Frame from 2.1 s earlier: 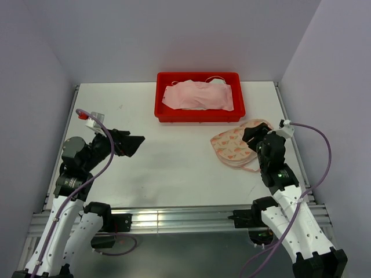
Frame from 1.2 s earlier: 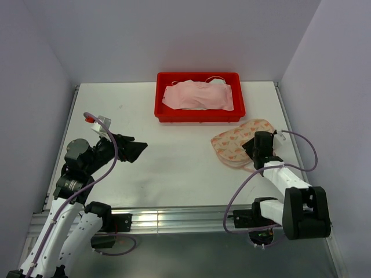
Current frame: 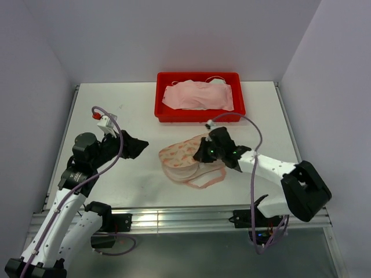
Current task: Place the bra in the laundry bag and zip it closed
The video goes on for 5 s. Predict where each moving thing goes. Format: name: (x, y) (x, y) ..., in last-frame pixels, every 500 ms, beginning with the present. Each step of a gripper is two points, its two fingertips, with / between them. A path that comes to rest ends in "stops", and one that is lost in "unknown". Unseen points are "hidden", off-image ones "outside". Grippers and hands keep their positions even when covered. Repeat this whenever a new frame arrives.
peach patterned laundry bag: (191, 158) (176, 161) (167, 161) (163, 161) (156, 157) (144, 156) (133, 161) (128, 164) stops
robot's left gripper: (138, 140)/(147, 142) (148, 147)/(158, 149) (173, 158)/(184, 161) (172, 157)/(178, 158) (162, 150)/(162, 150) (104, 147)/(108, 143) (78, 145)/(93, 130) (117, 136)/(136, 133) (126, 137)/(144, 139) stops
robot's right gripper: (194, 158)/(194, 158) (178, 155)/(189, 152) (206, 158)/(206, 158) (198, 163)/(207, 164) (188, 162)/(193, 163) (172, 163)/(172, 163) (170, 163)/(170, 163) (173, 126)/(183, 125) (190, 92)/(202, 91) (185, 96)/(198, 95) (185, 94)/(198, 95)

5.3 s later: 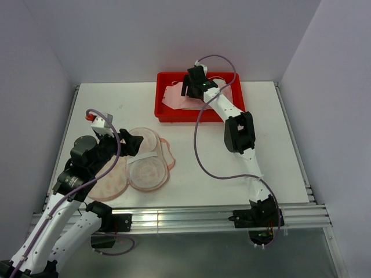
pink bra: (198, 96) (197, 96) (196, 96) (193, 97) (190, 98) (186, 113) (185, 130) (184, 137) (183, 144) (189, 150) (195, 154)
robot's left gripper: (124, 134)/(142, 137) (125, 134)/(142, 137) (125, 134)/(142, 138) (129, 134)/(146, 137) (138, 120)/(154, 123) (156, 104)/(170, 115) (153, 108)/(168, 127) (156, 113)/(170, 134) (157, 116)/(172, 137) (171, 135)/(171, 135) (170, 129)/(170, 129)
robot's right gripper: (185, 94)/(198, 96) (187, 98)/(197, 101) (191, 103)/(191, 103) (191, 81)/(191, 81) (195, 89)/(195, 89) (191, 108)/(191, 108) (187, 122)/(187, 122) (185, 130)/(185, 130) (183, 136)/(183, 136) (183, 138)/(183, 138) (190, 128)/(197, 116)

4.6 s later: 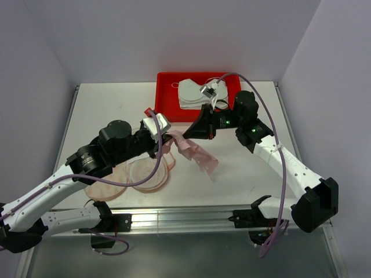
pink bra: (191, 151) (196, 155) (189, 153) (189, 149) (189, 139) (185, 136) (184, 137) (182, 140) (172, 138) (172, 138) (168, 140)
robot's left gripper: (172, 135)/(172, 135) (170, 129)/(170, 129) (170, 124)/(170, 124) (170, 121)/(170, 121) (171, 120)/(179, 125) (146, 118)/(164, 133) (152, 119)/(169, 136) (164, 125)/(164, 125) (156, 119)/(156, 119) (158, 120)/(158, 120) (153, 119)/(158, 122)
robot's right gripper: (182, 135)/(182, 135) (192, 131)/(199, 115) (184, 143)/(188, 126) (185, 140)/(194, 122) (184, 123)/(184, 123) (179, 123)/(179, 123) (178, 129)/(178, 129) (177, 130)/(177, 130) (188, 126)/(196, 114) (183, 128)/(190, 107) (171, 125)/(171, 125)

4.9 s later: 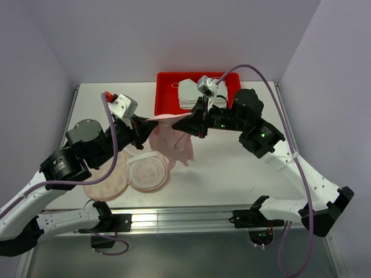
pink bra: (171, 138) (146, 155) (139, 167) (141, 166) stops
robot's left gripper: (157, 121)/(157, 121) (102, 105)/(125, 115) (98, 108)/(120, 116) (106, 107)/(129, 114) (114, 109)/(136, 115) (132, 142)/(147, 142) (129, 151)/(141, 148) (131, 148)/(140, 145) stops
robot's right gripper: (172, 125)/(173, 125) (152, 135)/(152, 135) (137, 153)/(137, 153) (134, 143)/(134, 143) (136, 138)/(136, 138) (139, 139)/(142, 138) (142, 139)/(156, 134) (164, 163)/(174, 159) (155, 195)/(165, 192) (152, 197)/(155, 196) (160, 196)/(160, 196)

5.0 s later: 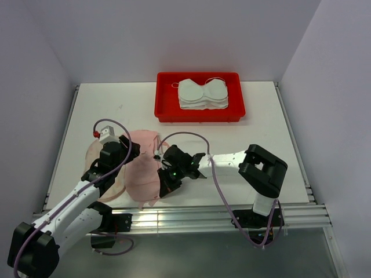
pink bra: (143, 166) (143, 168) (141, 159) (146, 165) (147, 166) (147, 166) (147, 166) (147, 166) (146, 165) (146, 161) (146, 159)
robot's left gripper: (130, 149)/(138, 145) (125, 149)/(134, 144) (126, 156)/(135, 151) (133, 165)/(141, 161) (131, 169)/(140, 165) (124, 153)/(134, 150) (114, 139)/(124, 135) (109, 136)/(120, 133) (109, 135)/(120, 132) (108, 135)/(119, 131) (112, 137)/(122, 134)
robot's right gripper: (160, 196)/(160, 196) (160, 200)/(160, 200) (145, 170)/(145, 170) (144, 167)/(147, 168) (149, 171)/(155, 169) (164, 211)/(167, 204) (158, 212)/(161, 204) (159, 211)/(161, 204) (159, 201)/(159, 201) (145, 173)/(145, 173) (146, 166)/(146, 166)

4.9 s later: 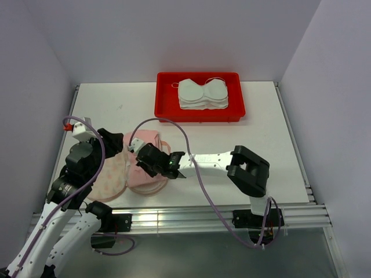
pale mint-white bra: (203, 94) (203, 94) (203, 94) (203, 94) (201, 94) (196, 97) (220, 79) (196, 154) (196, 161) (196, 162) (196, 153)
robot's left gripper: (111, 137)/(121, 134) (111, 138)/(124, 134) (115, 137)/(128, 134) (121, 136)/(134, 135) (124, 137)/(136, 136) (124, 136)/(136, 135) (131, 136)/(143, 136) (157, 145)/(168, 145) (155, 144)/(167, 144) (155, 146)/(166, 146) (154, 146)/(169, 147)
robot's right gripper: (147, 167)/(147, 167) (140, 156)/(149, 149) (183, 103)/(194, 102) (206, 93)/(220, 96) (209, 99)/(214, 102) (210, 101)/(210, 101) (219, 73)/(219, 73) (207, 161)/(216, 163) (198, 143)/(211, 143) (190, 144)/(199, 145) (196, 133)/(196, 133)

